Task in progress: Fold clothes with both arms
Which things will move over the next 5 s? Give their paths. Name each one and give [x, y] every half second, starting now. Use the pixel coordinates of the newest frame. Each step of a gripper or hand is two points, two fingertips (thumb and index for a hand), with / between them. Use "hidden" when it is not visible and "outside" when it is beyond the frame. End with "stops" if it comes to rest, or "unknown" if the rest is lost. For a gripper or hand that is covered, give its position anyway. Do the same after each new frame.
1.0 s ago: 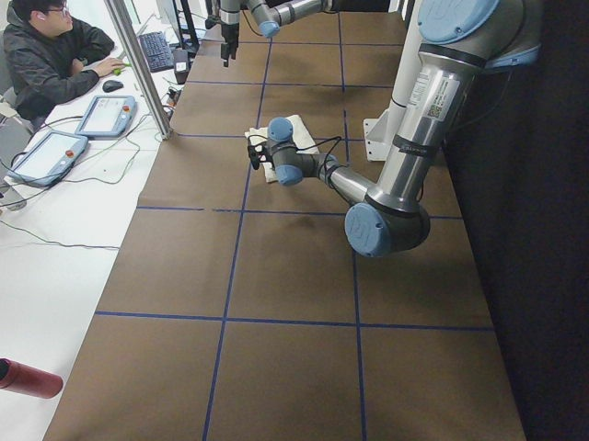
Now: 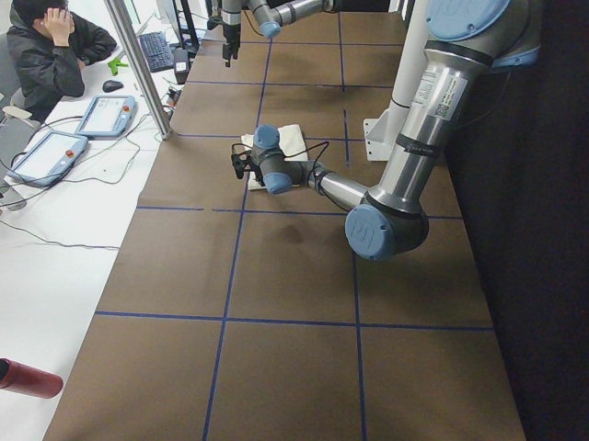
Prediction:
human hand on the left: [45, 21]/[51, 9] [47, 22]/[56, 11] [49, 22]/[61, 12] [50, 24]/[64, 15] [47, 26]/[64, 24] [47, 30]/[61, 23] [48, 33]/[59, 21] stops
robot's left gripper: [258, 180]/[258, 180] [248, 191]/[245, 182] [220, 210]/[220, 188] [186, 254]/[197, 230] [181, 312]/[204, 285] [211, 348]/[231, 316] [222, 351]/[238, 318] [234, 325]/[246, 294] [254, 306]/[262, 275] [259, 309]/[267, 278] [258, 308]/[267, 277]
robot's right gripper: [229, 68]/[235, 60] [228, 63]/[235, 55] [234, 45]/[238, 37] [250, 30]/[252, 22] [268, 19]/[268, 13] [276, 14]/[276, 8] [277, 3]/outside [280, 4]/outside [281, 5]/outside [283, 10]/[285, 3] [283, 11]/[285, 4]

